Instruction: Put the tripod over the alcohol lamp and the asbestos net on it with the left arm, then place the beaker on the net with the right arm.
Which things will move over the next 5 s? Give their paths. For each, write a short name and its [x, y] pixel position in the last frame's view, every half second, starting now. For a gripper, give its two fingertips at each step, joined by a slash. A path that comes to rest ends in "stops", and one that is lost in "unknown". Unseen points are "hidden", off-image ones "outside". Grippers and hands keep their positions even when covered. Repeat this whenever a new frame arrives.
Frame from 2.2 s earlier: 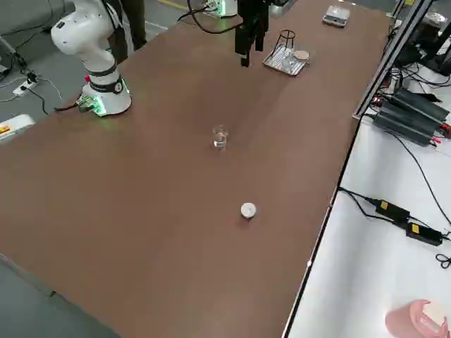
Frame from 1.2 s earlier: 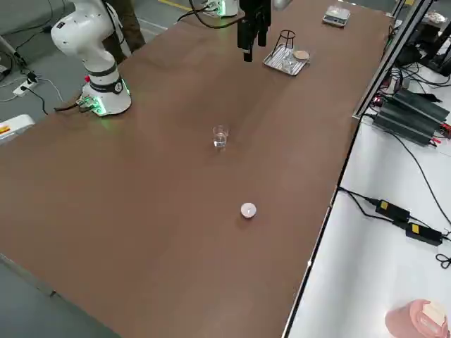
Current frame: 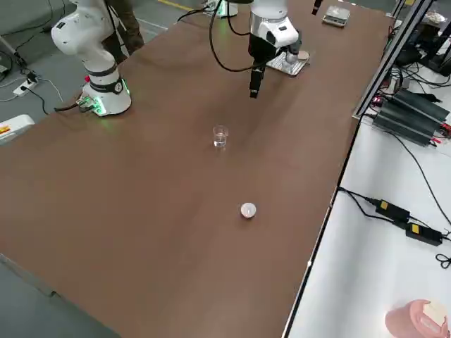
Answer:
left gripper: [252, 97]/[255, 98] [250, 107]/[254, 106] [248, 126]/[253, 124] [247, 151]/[252, 148] [245, 150]/[249, 146] [242, 143]/[246, 137] [238, 140]/[242, 133] [232, 145]/[236, 138] [227, 149]/[230, 142] [223, 152]/[226, 145] [222, 153]/[224, 145]
right gripper: [313, 14]/[315, 15] [301, 36]/[303, 37] [294, 50]/[296, 50] [290, 57]/[293, 58] [289, 59]/[292, 59] [289, 59]/[292, 60] [289, 59]/[292, 60] [289, 58]/[292, 59] [289, 58]/[292, 59] [291, 56]/[294, 57] [294, 51]/[297, 52]

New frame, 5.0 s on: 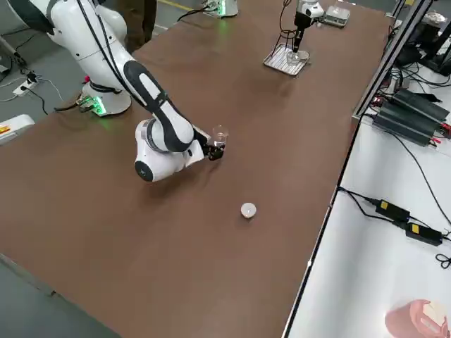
glass alcohol lamp: [293, 57] [277, 64] [267, 69] [263, 73] [259, 77] stops
left gripper: [222, 153]/[224, 145] [223, 154]/[225, 147] [225, 153]/[224, 144] [229, 150]/[220, 139] [233, 148]/[217, 133] [233, 146]/[215, 132] [231, 145]/[213, 131] [230, 143]/[212, 131] [228, 142]/[211, 130] stops
right gripper: [294, 51]/[297, 52] [277, 57]/[280, 58] [267, 62]/[270, 63] [263, 66]/[266, 67] [259, 70]/[262, 71] [262, 69]/[264, 69] [270, 57]/[272, 58] [280, 41]/[282, 41] [290, 24]/[293, 24] [289, 25]/[292, 26] [286, 32]/[289, 32]

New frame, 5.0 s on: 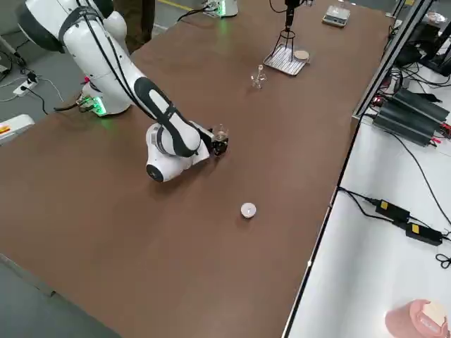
black metal tripod: [285, 44] [285, 44] [285, 44] [285, 42] [285, 40] [283, 41] [276, 45] [269, 51] [261, 62] [259, 67] [258, 70]
right gripper: [286, 32]/[289, 32] [285, 33]/[287, 34] [284, 33]/[286, 34] [285, 31]/[288, 31] [287, 28]/[289, 29] [285, 29]/[288, 29] [278, 33]/[281, 34] [271, 39]/[274, 39] [264, 49]/[266, 50] [262, 54]/[264, 55] [261, 58]/[263, 58]

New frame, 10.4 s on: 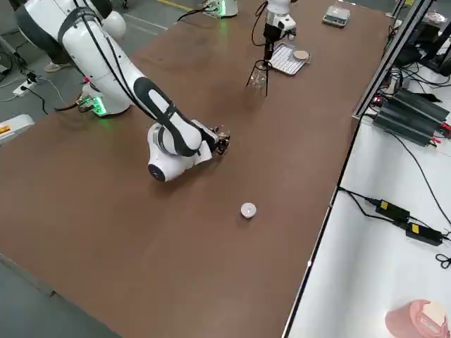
right gripper: [264, 66]/[267, 66] [288, 45]/[292, 46] [313, 25]/[316, 27] [321, 24]/[324, 26] [325, 28]/[327, 29] [325, 33]/[327, 34] [320, 39]/[322, 41] [315, 45]/[317, 47] [312, 50]/[314, 52] [312, 50]/[314, 52] [315, 45]/[317, 46]

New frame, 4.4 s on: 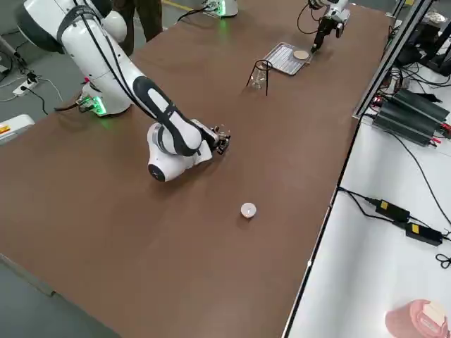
square asbestos net: [301, 55] [304, 51] [307, 47] [307, 46] [291, 52] [276, 58] [272, 60] [268, 61] [264, 63] stops
small glass beaker: [222, 135] [222, 135] [222, 135] [223, 135] [223, 135] [224, 134] [230, 128] [235, 121] [240, 114] [246, 106] [253, 98]
left gripper: [230, 137]/[218, 127] [230, 137]/[218, 127] [230, 137]/[218, 127] [230, 137]/[219, 127] [231, 136]/[219, 127] [231, 136]/[219, 127] [237, 129]/[225, 120] [242, 123]/[230, 114] [247, 116]/[235, 108] [253, 108]/[241, 100] [259, 100]/[247, 92]
right gripper: [311, 51]/[313, 53] [315, 46]/[316, 48] [318, 41]/[319, 42] [318, 38]/[319, 39] [303, 43]/[304, 45] [288, 49]/[289, 50] [284, 51]/[285, 52] [280, 53]/[281, 55] [276, 56]/[278, 57] [284, 50]/[286, 52] [293, 45]/[295, 47]

